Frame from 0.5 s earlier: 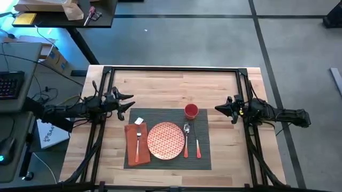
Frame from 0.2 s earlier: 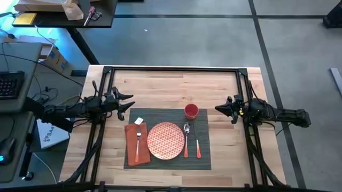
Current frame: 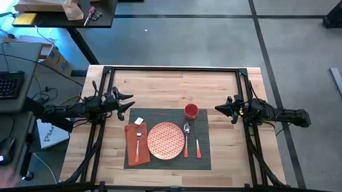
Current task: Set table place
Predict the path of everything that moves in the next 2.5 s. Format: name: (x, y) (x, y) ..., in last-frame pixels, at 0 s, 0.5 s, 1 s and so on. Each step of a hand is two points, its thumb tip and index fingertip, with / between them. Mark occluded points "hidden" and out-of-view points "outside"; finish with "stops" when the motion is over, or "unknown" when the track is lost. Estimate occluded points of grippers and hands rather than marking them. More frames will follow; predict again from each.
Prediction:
human hand: (1, 178)/(5, 169) (0, 168)/(3, 158) (0, 160)/(4, 148) (0, 155)/(7, 143) stops

